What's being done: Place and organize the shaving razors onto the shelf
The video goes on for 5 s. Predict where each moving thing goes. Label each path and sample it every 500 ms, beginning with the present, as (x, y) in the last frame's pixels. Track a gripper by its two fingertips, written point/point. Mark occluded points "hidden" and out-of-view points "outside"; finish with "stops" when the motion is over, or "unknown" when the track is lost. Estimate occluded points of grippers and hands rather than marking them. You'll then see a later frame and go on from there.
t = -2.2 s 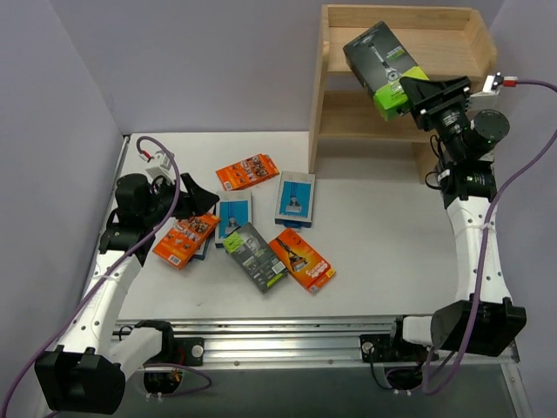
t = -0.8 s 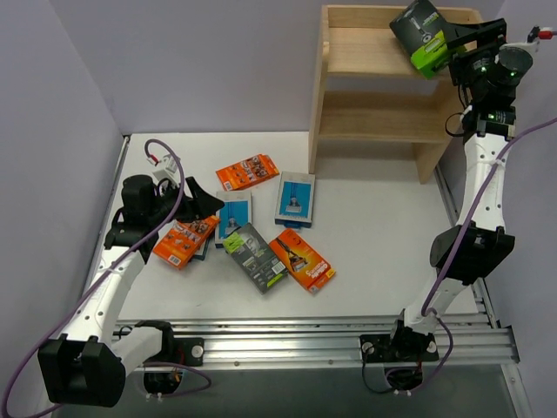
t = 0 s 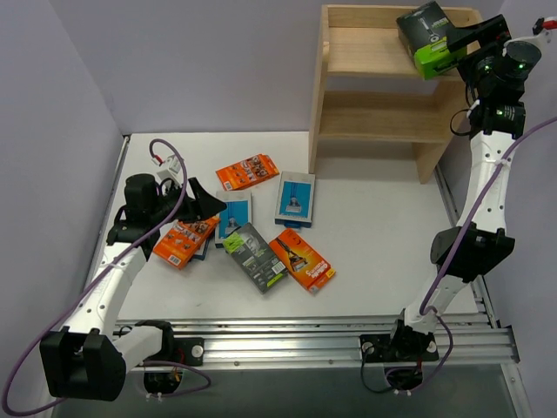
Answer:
robot's left gripper: (211, 206)/(226, 204) (212, 207)/(227, 205) (213, 207)/(228, 206) (215, 207)/(229, 205) (218, 208)/(231, 206) (221, 210)/(234, 208) (223, 211)/(235, 209) (223, 211)/(236, 209) (225, 209)/(237, 207) stops
robot's right gripper: (449, 30)/(463, 57) (466, 29)/(488, 54) (420, 37)/(456, 46) (405, 57)/(446, 57) (410, 56)/(452, 55) (409, 63)/(445, 60) (417, 60)/(446, 59) (414, 57)/(443, 57) (406, 53)/(441, 52) (395, 51)/(428, 47) (396, 35)/(432, 33)

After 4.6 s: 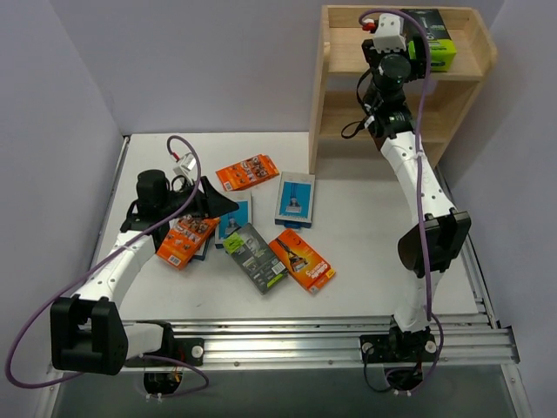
black and green razor box: (426, 40) (427, 40) (428, 40) (431, 40) (439, 41) (448, 41) (457, 42) stops
robot's right gripper: (393, 51)/(426, 48) (395, 32)/(431, 29) (396, 38)/(430, 35) (404, 36)/(437, 34) (417, 37)/(448, 36) (429, 38)/(460, 37) (436, 39)/(466, 37) (440, 38)/(470, 36) (441, 37)/(474, 34) (425, 37)/(464, 33) (397, 43)/(431, 39)

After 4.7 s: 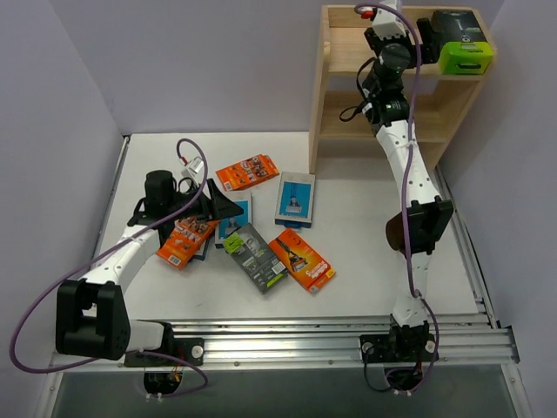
robot's left gripper: (231, 212)/(243, 209) (231, 209)/(243, 208) (229, 212)/(242, 211) (227, 212)/(240, 212) (227, 212)/(241, 212) (228, 212)/(241, 211) (228, 212)/(241, 211) (227, 212)/(240, 211) (226, 212)/(239, 211) (225, 211)/(238, 210) (215, 209)/(232, 208)
robot's right gripper: (403, 38)/(442, 32) (419, 43)/(450, 47) (454, 66)/(485, 81) (464, 60)/(486, 76) (448, 53)/(467, 68) (443, 52)/(461, 67) (442, 47)/(459, 62) (441, 45)/(457, 60) (441, 44)/(458, 61) (448, 57)/(468, 75) (373, 142)/(392, 150)

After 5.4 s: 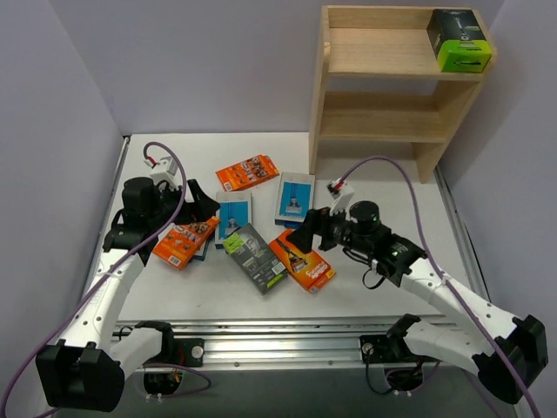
black and green razor box: (255, 257) (255, 257) (255, 257) (255, 257) (255, 257) (255, 261) (258, 265) (264, 259) (273, 233) (276, 212) (268, 202)
robot's left gripper: (195, 205)/(219, 204) (194, 207)/(218, 205) (199, 208)/(222, 207) (201, 209)/(223, 208) (201, 210)/(223, 208) (202, 210)/(224, 209) (204, 211)/(226, 210) (206, 211)/(228, 211) (219, 204)/(236, 206) (238, 205)/(245, 207) (250, 209)/(253, 213)
robot's right gripper: (287, 236)/(310, 228) (261, 254)/(283, 242) (255, 246)/(274, 234) (251, 249)/(262, 238) (252, 251)/(260, 242) (252, 251)/(259, 245) (252, 246)/(258, 240) (260, 248)/(268, 242) (278, 220)/(288, 216) (288, 194)/(297, 193) (280, 185)/(286, 185)

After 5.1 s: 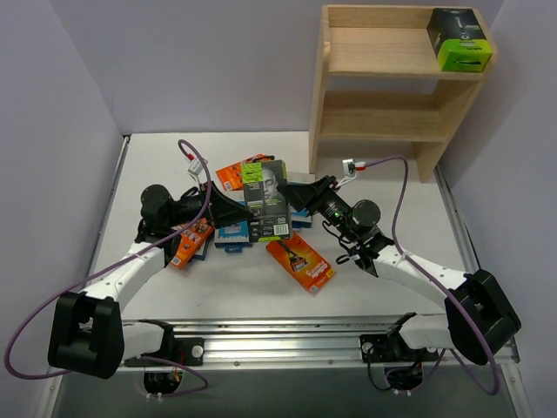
black and green razor box: (266, 201) (266, 205) (263, 212) (262, 218) (261, 217) (259, 216) (263, 227) (270, 244) (264, 240) (259, 226) (254, 213)
robot's left gripper: (251, 209)/(253, 213) (251, 217)/(252, 216) (248, 219)/(253, 218) (246, 217)/(253, 216) (249, 213)/(248, 208) (248, 215)/(248, 212) (249, 216)/(251, 216) (264, 231)/(266, 238) (255, 227)/(264, 237) (228, 206)/(245, 220) (253, 206)/(265, 221)
robot's right gripper: (279, 186)/(285, 185) (276, 189)/(281, 192) (274, 194)/(279, 197) (271, 201)/(276, 204) (271, 199)/(275, 203) (269, 198)/(273, 202) (276, 202)/(280, 204) (302, 197)/(312, 188) (312, 206)/(331, 198) (316, 192)/(336, 195) (319, 185)/(337, 192)

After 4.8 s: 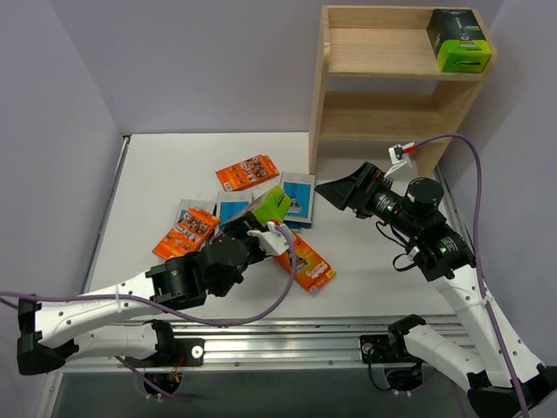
black and green razor box: (256, 218) (252, 206) (257, 210) (259, 212) (259, 214) (259, 216) (259, 216) (257, 215) (258, 217) (264, 231) (265, 231)
robot's left gripper: (247, 211)/(262, 228) (258, 208)/(266, 219) (267, 215)/(270, 224) (272, 219)/(274, 228) (270, 220)/(273, 229) (270, 222)/(272, 231) (271, 222)/(272, 231) (269, 221)/(271, 230) (269, 223)/(272, 231) (256, 217)/(264, 231) (251, 217)/(262, 231)
robot's right gripper: (317, 186)/(336, 193) (315, 188)/(333, 195) (310, 189)/(326, 196) (301, 195)/(315, 202) (286, 207)/(300, 212) (284, 207)/(298, 213) (285, 208)/(297, 214) (284, 207)/(289, 212) (286, 209)/(291, 214) (291, 216)/(295, 220) (293, 216)/(298, 221)

